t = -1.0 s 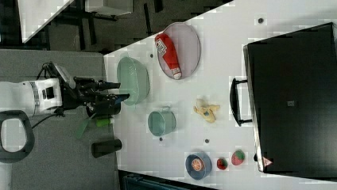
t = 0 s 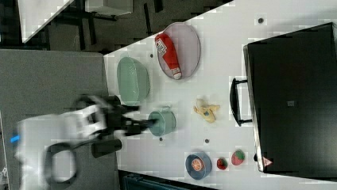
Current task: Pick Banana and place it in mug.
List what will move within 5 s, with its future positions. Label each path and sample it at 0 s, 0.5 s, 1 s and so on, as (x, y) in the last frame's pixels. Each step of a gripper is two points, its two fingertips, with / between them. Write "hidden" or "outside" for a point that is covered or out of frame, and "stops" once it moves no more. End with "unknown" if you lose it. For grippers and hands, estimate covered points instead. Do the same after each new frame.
yellow peeled toy banana: (206, 111) (207, 111) (208, 112) (208, 112) (205, 115) (180, 117) (152, 119) (140, 122) (139, 126) (147, 126) (159, 123)
black robot gripper: (140, 108)/(157, 122) (163, 107)/(176, 117) (186, 106)/(195, 112) (206, 105)/(211, 108) (203, 109)/(208, 111) (179, 112)/(184, 114) (152, 114)/(156, 116) (140, 118)/(145, 119) (139, 122)/(143, 124) (143, 121)/(148, 122) (150, 117)/(156, 117)

